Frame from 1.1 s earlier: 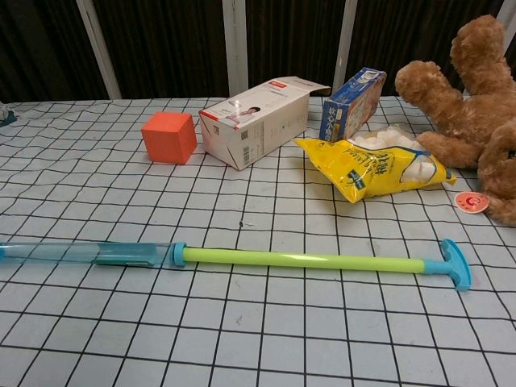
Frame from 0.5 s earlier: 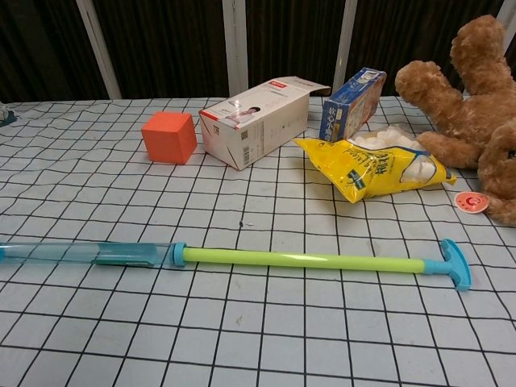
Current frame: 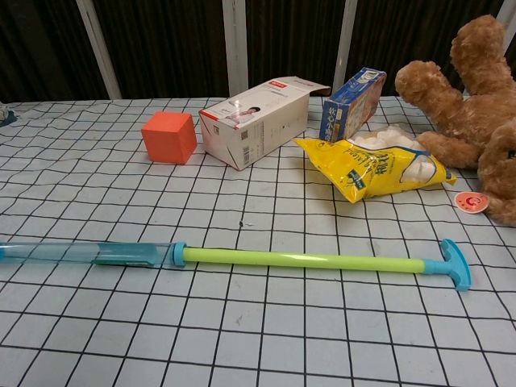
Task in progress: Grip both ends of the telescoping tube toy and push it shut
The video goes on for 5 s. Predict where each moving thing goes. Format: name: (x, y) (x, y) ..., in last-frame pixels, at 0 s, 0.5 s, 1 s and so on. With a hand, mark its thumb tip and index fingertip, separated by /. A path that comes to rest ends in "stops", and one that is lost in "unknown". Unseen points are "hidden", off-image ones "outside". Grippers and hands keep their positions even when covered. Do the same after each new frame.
left robot hand: outside outside outside outside outside outside outside outside outside (18, 263)/(33, 226) (10, 266)/(23, 231)
right robot hand: outside outside (445, 286)/(430, 250) (429, 279)/(418, 249) (432, 276)/(425, 252) (434, 274)/(431, 256) (437, 274)/(434, 257) (445, 267)/(443, 249) (449, 264)/(446, 247) stops

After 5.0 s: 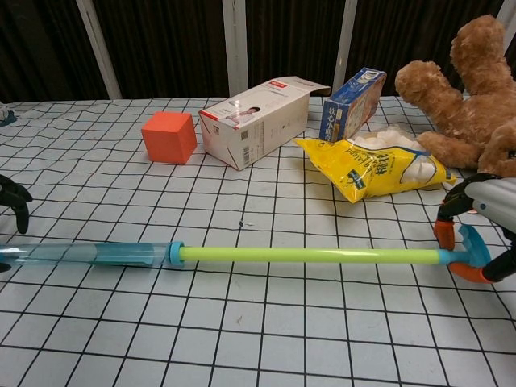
blue and green telescoping tube toy: (223, 255) (224, 254) (226, 248) (233, 234) (236, 229) (236, 222) (228, 226) (219, 225) (225, 231) (231, 239) (228, 238)
left robot hand: (10, 266)/(23, 231) (12, 260)/(19, 240) (16, 252)/(22, 233) (31, 232)/(39, 211) (55, 228)/(62, 208) (85, 225)/(91, 206) (97, 224)/(104, 205) (96, 225)/(102, 205) (102, 236)/(113, 203) (102, 253)/(128, 185) (39, 245)/(62, 153)
right robot hand: (451, 266)/(447, 249) (451, 268)/(448, 251) (450, 265)/(447, 248) (443, 256)/(440, 237) (427, 249)/(424, 231) (394, 238)/(392, 220) (367, 249)/(366, 231) (352, 245)/(351, 227) (359, 243)/(351, 220) (387, 233)/(357, 184) (464, 235)/(419, 148)

